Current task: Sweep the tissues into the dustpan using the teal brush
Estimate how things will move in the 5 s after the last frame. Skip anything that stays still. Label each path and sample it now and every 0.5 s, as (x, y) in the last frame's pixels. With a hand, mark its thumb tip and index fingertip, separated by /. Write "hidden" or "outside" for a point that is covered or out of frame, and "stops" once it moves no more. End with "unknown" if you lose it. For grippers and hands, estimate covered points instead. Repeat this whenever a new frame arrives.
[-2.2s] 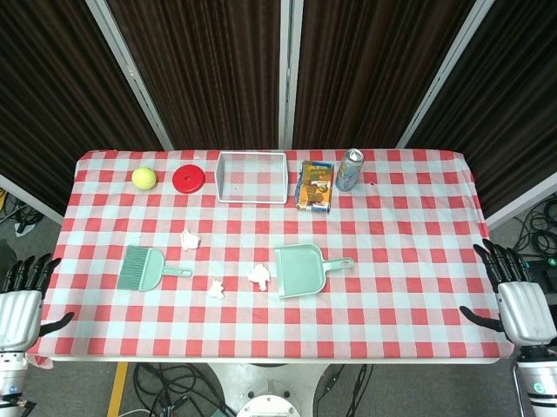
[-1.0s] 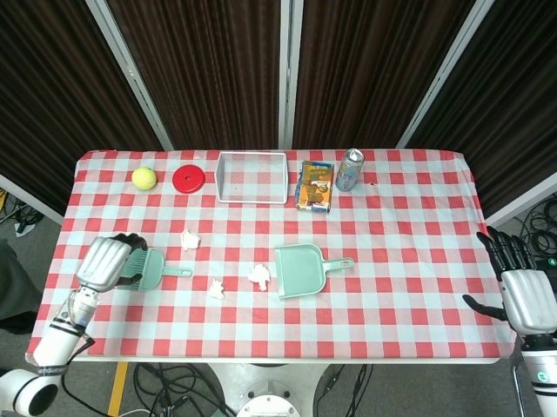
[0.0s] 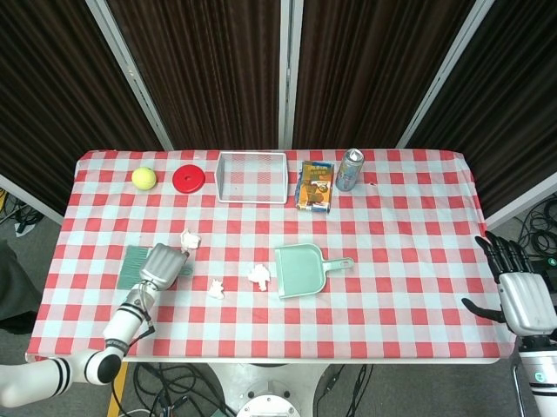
teal brush: (150, 268) (150, 268) (150, 268) (151, 265) (155, 269) (157, 271) (158, 272) (158, 272) (154, 261) (153, 244) (180, 241)
left robot hand: (176, 278)/(188, 255) (174, 276)/(185, 255) (174, 276)/(185, 255) (173, 274)/(184, 253) (177, 273)/(181, 258) (178, 275)/(183, 261) (179, 276)/(184, 261) (179, 276)/(184, 262) (174, 264)/(179, 249) (171, 245)/(175, 230) (196, 239)/(199, 225)
right robot hand: (462, 300)/(475, 237) (462, 301)/(476, 239) (461, 300)/(474, 239) (446, 294)/(450, 242) (393, 282)/(382, 249) (356, 275)/(345, 248) (339, 273)/(328, 251) (336, 273)/(325, 252) (336, 270)/(326, 249) (336, 267)/(326, 247) (327, 271)/(317, 252)

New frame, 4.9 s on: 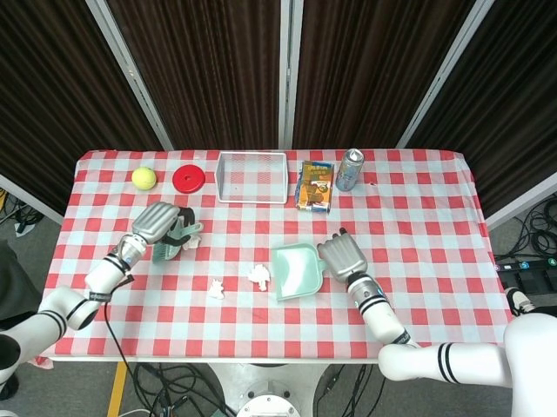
teal brush: (173, 239) (207, 251) (218, 260) (209, 265) (222, 273) (243, 267) (234, 256) (232, 251) (247, 264) (258, 269) (238, 263)
teal dustpan: (303, 271) (295, 271) (288, 270) (284, 271) (286, 270) (282, 270) (288, 268) (288, 269) (285, 272) (280, 274) (278, 275)
crumpled white tissue: (190, 240) hidden hidden (230, 255) (230, 255) hidden (238, 250) (243, 251) (253, 259) (258, 264) (260, 263)
small crumpled white tissue: (216, 289) (216, 289) (220, 291) (226, 294) (229, 293) (244, 292) (253, 290) stops
crumpled white tissue: (259, 276) (259, 276) (253, 276) (246, 277) (247, 277) (251, 278) (256, 276) (255, 276) (259, 278) (270, 284) (273, 285)
left robot hand: (189, 236)/(191, 222) (224, 248)/(228, 235) (231, 258)/(233, 245) (220, 262)/(220, 248) (232, 270)/(231, 256) (252, 257)/(250, 244) (242, 247)/(239, 234) (238, 241)/(236, 228) (252, 253)/(251, 241) (260, 255)/(259, 243) (241, 252)/(238, 239)
right robot hand: (329, 270)/(319, 252) (318, 272)/(309, 251) (310, 269)/(301, 248) (305, 268)/(296, 248) (308, 267)/(298, 247) (305, 267)/(294, 246) (311, 265)/(302, 245) (311, 266)/(302, 246) (307, 269)/(297, 249) (303, 271)/(293, 251) (302, 272)/(292, 251)

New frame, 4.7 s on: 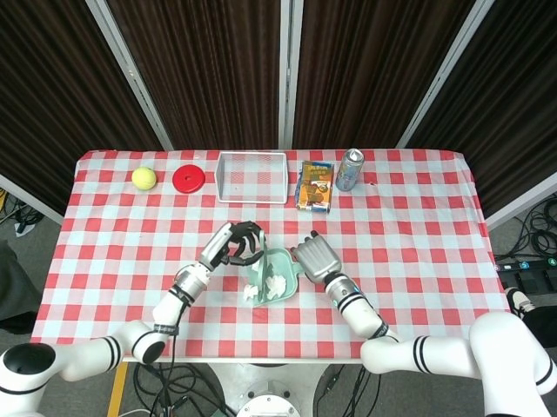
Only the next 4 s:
teal brush: (262, 268) (223, 261) (239, 277) (257, 276) (260, 270) (224, 254) (192, 255) (195, 256) (198, 256)
crumpled white tissue: (259, 264) (260, 262) (259, 264) hidden (277, 264) (278, 260) stops
small crumpled white tissue: (252, 292) (252, 291) (252, 291) (271, 294) (268, 293) (270, 287) stops
left robot hand: (262, 253)/(261, 240) (226, 252)/(223, 239) (246, 274)/(245, 259) (272, 269)/(270, 255) (272, 264)/(270, 249) (233, 252)/(232, 238) (209, 253)/(211, 239) (190, 250)/(196, 222) (110, 268)/(110, 233)
right robot hand: (301, 272)/(292, 251) (302, 272)/(292, 250) (301, 272)/(292, 251) (298, 279)/(285, 257) (301, 275)/(292, 255) (305, 272)/(295, 252) (312, 273)/(294, 232) (359, 263)/(346, 212) (425, 274)/(428, 220)

